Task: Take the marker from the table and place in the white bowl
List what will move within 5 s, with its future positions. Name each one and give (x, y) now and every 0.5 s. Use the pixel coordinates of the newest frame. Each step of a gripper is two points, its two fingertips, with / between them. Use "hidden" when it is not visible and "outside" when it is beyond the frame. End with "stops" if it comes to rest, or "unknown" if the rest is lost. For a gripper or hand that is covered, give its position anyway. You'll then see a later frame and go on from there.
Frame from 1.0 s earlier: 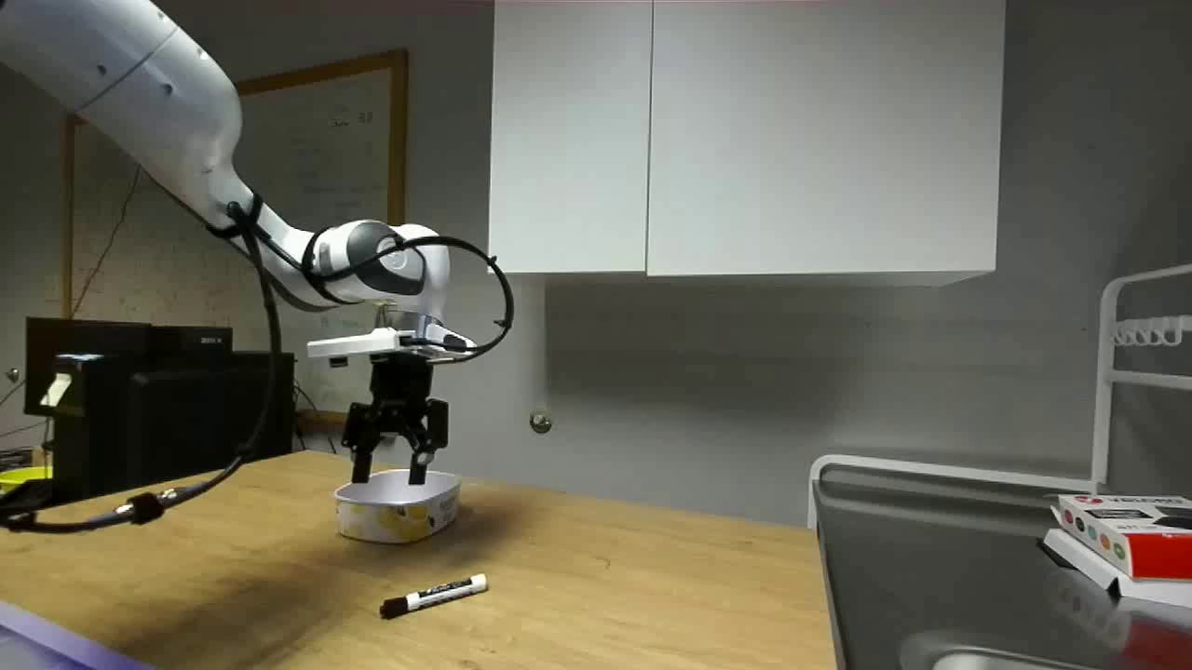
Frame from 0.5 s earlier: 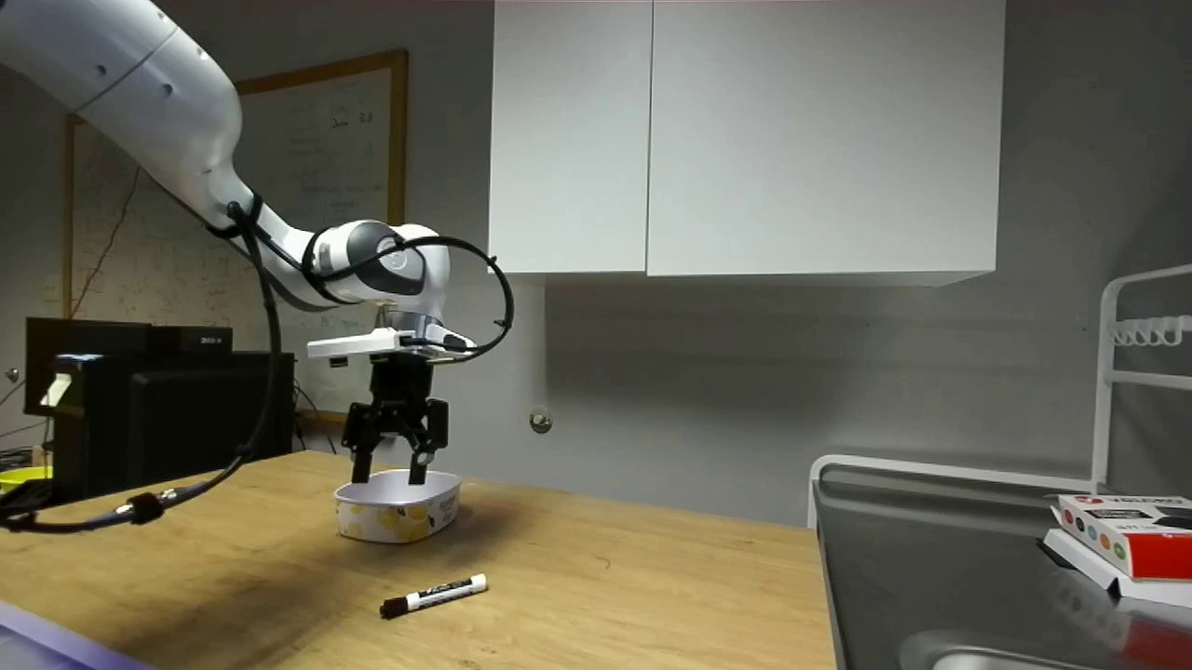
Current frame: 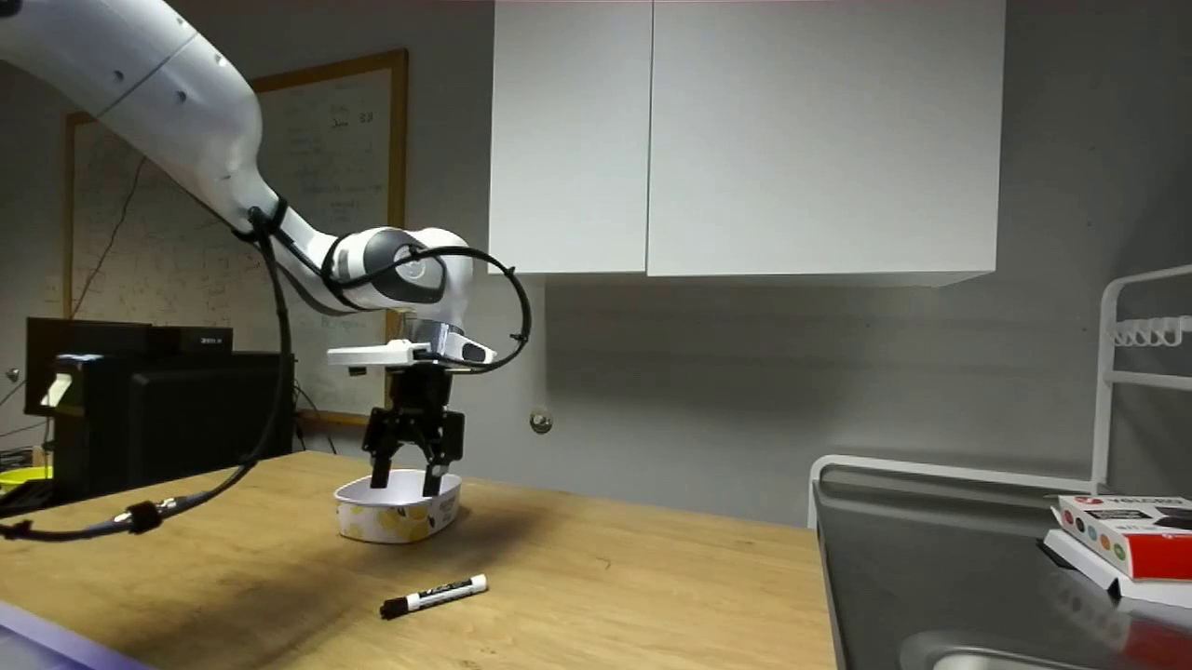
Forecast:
black and white marker: (434, 596) (434, 596) (434, 596) (432, 597) (430, 597) (439, 580) (457, 520) (457, 450) (438, 432) hidden hidden
gripper: (430, 497)/(381, 489) (467, 542)/(432, 513) (476, 563)/(449, 529) (475, 602)/(453, 564) (470, 606)/(459, 588) (470, 594)/(465, 586) (496, 514)/(491, 510) (490, 429)/(486, 426) (465, 418)/(461, 416) (433, 444)/(429, 443) (419, 464)/(411, 463)

